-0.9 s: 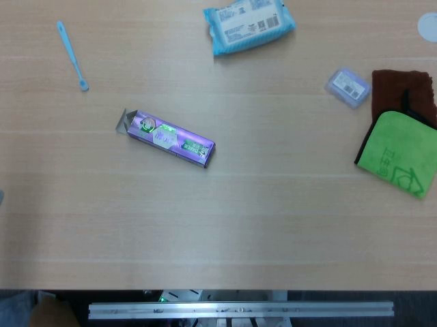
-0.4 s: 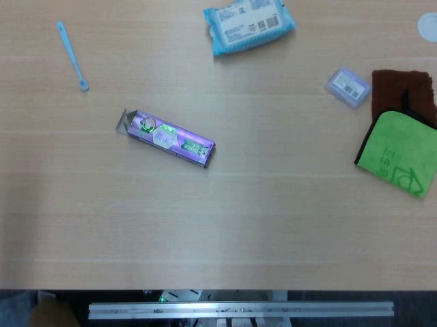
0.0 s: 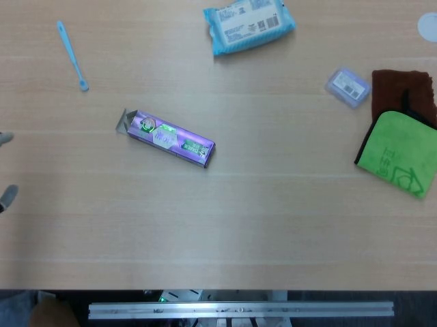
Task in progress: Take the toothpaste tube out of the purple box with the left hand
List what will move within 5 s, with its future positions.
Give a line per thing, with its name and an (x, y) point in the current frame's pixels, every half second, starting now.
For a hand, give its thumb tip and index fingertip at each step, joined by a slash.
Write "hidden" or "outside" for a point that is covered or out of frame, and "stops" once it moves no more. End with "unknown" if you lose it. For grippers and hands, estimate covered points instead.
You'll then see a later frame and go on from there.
purple toothpaste box: (169, 138) (169, 138) (169, 138) (169, 138) (169, 138) (169, 139) (176, 146) (199, 140) (218, 134) (220, 125) (210, 129)
toothpaste tube with white cap: hidden hidden hidden hidden hidden hidden hidden hidden hidden (147, 147) (137, 146)
left robot hand: (14, 187)/(12, 136) (87, 185)/(104, 125) (138, 181)/(170, 126) (162, 171)/(193, 125) (170, 163)/(196, 125) (179, 161)/(199, 134) (193, 166)/(206, 138) (214, 156)/(223, 124) (231, 146)/(235, 109) (230, 133)/(230, 94) (222, 140)/(226, 102)

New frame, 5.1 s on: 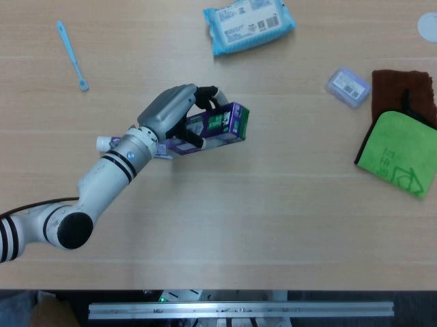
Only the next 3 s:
purple toothpaste box: (208, 129) (141, 134) (105, 157) (107, 176) (113, 175) stops
left robot hand: (221, 142)/(226, 104) (163, 157)/(174, 125) (133, 177)/(143, 146) (130, 190)/(139, 157) (122, 177)/(133, 118) (79, 160)/(77, 101) (37, 168)/(27, 111)

